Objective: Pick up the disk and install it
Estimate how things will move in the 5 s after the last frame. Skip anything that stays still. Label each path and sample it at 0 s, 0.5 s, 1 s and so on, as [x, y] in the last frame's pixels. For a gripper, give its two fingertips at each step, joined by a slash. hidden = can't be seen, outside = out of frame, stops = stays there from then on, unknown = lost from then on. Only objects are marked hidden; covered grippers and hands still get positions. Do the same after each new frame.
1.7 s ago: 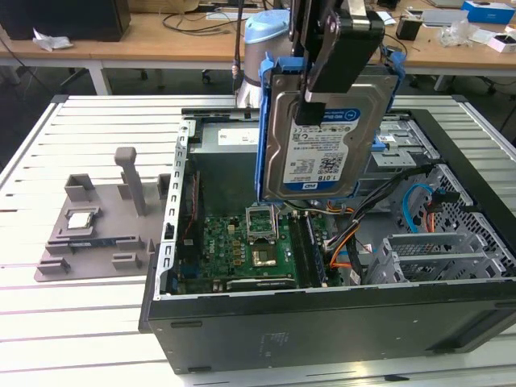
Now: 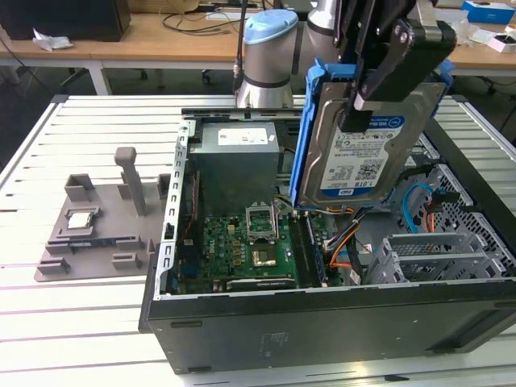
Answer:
hard disk in blue caddy: [363, 142] [371, 153] [383, 158] [397, 159] [407, 159] [417, 159] [427, 159] [437, 160] [448, 160] [458, 160] [468, 160]
black two-finger gripper: [353, 131]/[350, 118] [362, 142]/[359, 129] [375, 147]/[372, 134] [392, 148]/[388, 135] [405, 149]/[400, 135] [417, 149]/[412, 135] [430, 149]/[425, 136] [443, 150]/[437, 136] [454, 150]/[449, 137] [466, 151]/[460, 137] [478, 151]/[471, 138]

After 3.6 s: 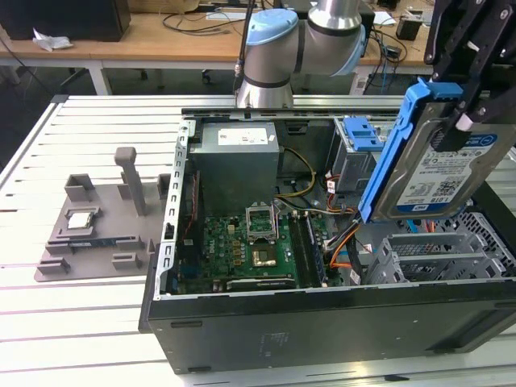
hard disk in blue caddy: [439, 160] [450, 160] [460, 160] [470, 160] [478, 160] [482, 162] [484, 167] [485, 174] [485, 183] stops
black two-finger gripper: [445, 150]/[439, 136] [457, 150]/[451, 137] [468, 151]/[462, 137] [480, 151]/[474, 138] [489, 152]/[482, 138] [493, 153]/[486, 139] [493, 160]/[487, 146] [494, 168]/[487, 154] [495, 178]/[489, 164] [496, 182]/[489, 168] [496, 182]/[489, 168]

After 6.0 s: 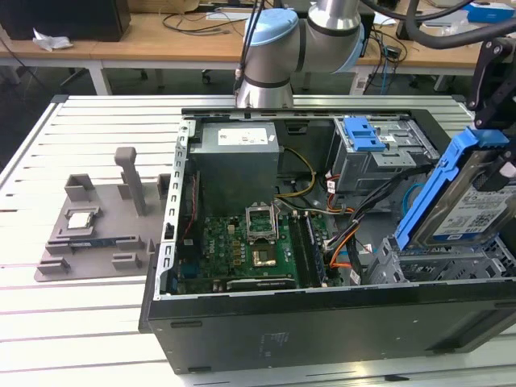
hard disk in blue caddy: [476, 193] [468, 196] [464, 200] [463, 203] [461, 204] [448, 223] [432, 246] [420, 264] stops
black two-finger gripper: [486, 190]/[480, 177] [478, 192]/[472, 179] [472, 197]/[466, 184] [470, 200]/[463, 187] [467, 201]/[461, 188] [466, 204]/[456, 185] [465, 207]/[450, 181] [462, 208]/[445, 181] [453, 201]/[447, 193] stops

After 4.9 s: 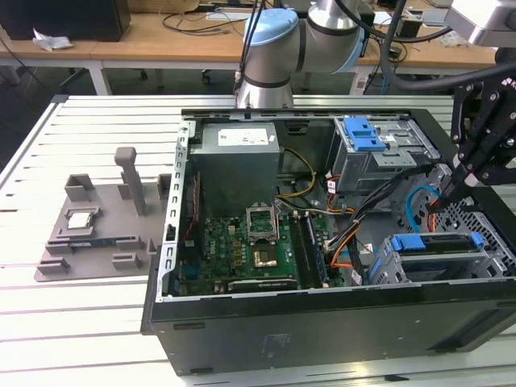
black two-finger gripper: [451, 200]/[447, 195] [456, 193]/[453, 188] [460, 188]/[457, 183] [464, 183]/[460, 178] [457, 190]/[454, 185] [458, 194]/[453, 186] [457, 197]/[451, 186] [456, 200]/[447, 185] [452, 204]/[443, 189] [449, 203]/[443, 193] [448, 203]/[445, 198]

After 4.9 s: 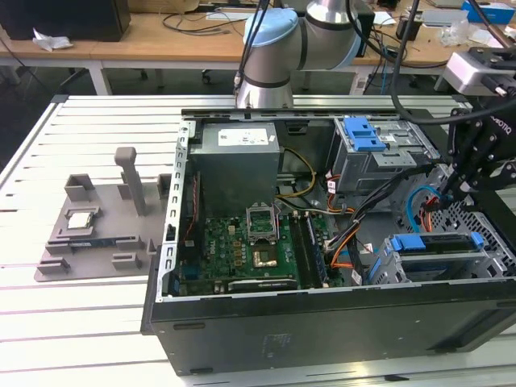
black power connector with red and orange wires: [435, 206] [439, 212] [443, 218] [448, 224] [452, 230] [451, 229] stops
black two-finger gripper: [447, 202]/[444, 196] [450, 209]/[447, 204] [454, 217]/[450, 212] [457, 225]/[453, 220] [460, 233]/[456, 228] [458, 233]/[455, 228] stops

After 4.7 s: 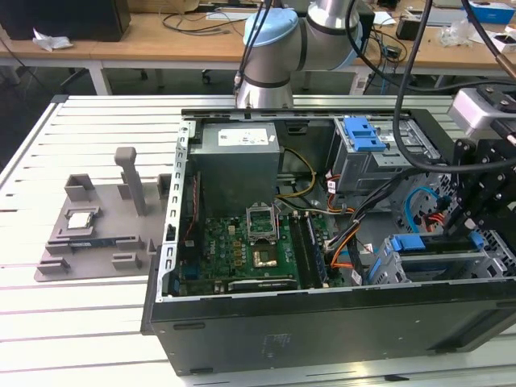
black two-finger gripper: [454, 232]/[451, 227] [454, 233]/[451, 228] [455, 234]/[451, 230] [454, 236]/[451, 231] [454, 237]/[450, 231] [453, 240]/[448, 231] [458, 232]/[453, 223] [464, 222]/[459, 213] [471, 211]/[466, 202] [472, 213]/[465, 201] [463, 214]/[453, 196]

